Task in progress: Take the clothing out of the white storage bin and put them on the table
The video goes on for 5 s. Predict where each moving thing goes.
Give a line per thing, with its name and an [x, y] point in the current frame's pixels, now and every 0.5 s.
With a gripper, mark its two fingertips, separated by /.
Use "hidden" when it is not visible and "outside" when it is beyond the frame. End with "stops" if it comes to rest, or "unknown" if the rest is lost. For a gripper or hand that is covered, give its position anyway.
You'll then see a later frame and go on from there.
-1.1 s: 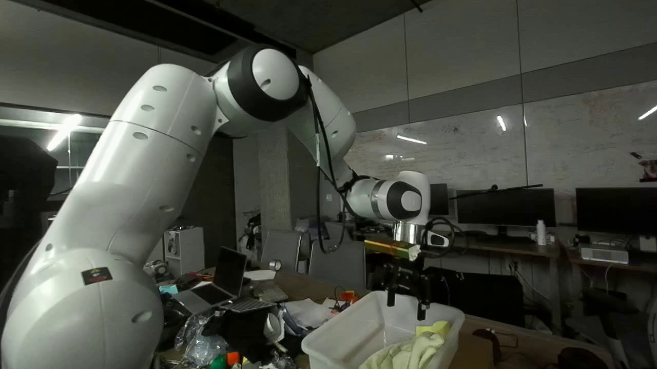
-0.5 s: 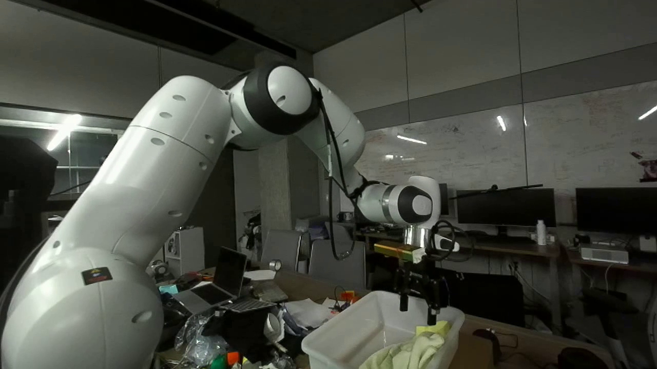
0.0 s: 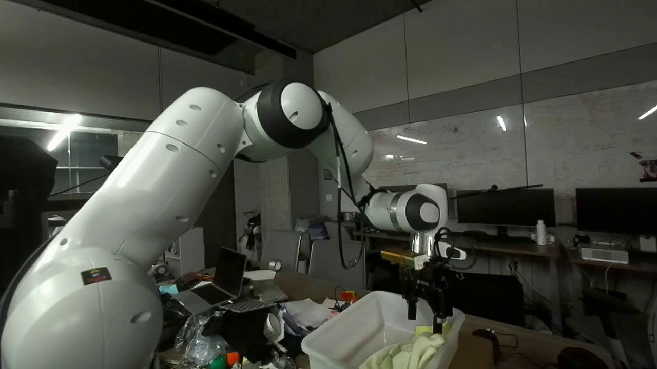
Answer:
pale yellow clothing: [411, 357] [408, 360] [406, 360] [404, 358] [403, 354] [413, 326] [398, 278] [353, 266] [303, 260] [277, 256] hidden
gripper: [437, 333]/[413, 320] [433, 356]/[409, 342] [433, 361]/[409, 346] [425, 358]/[414, 351] [420, 348]/[418, 347] [428, 291]/[426, 290] [407, 239]/[406, 238] [349, 224]/[348, 223] [298, 225]/[296, 225] [294, 217]/[292, 216] [315, 224]/[299, 216]

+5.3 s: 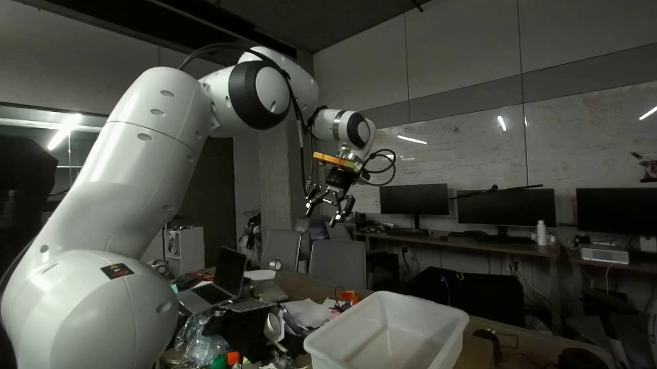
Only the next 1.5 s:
gripper: [333, 227]/[310, 218] [362, 236]/[334, 226] [382, 250]/[351, 238] [393, 254]/[360, 243]

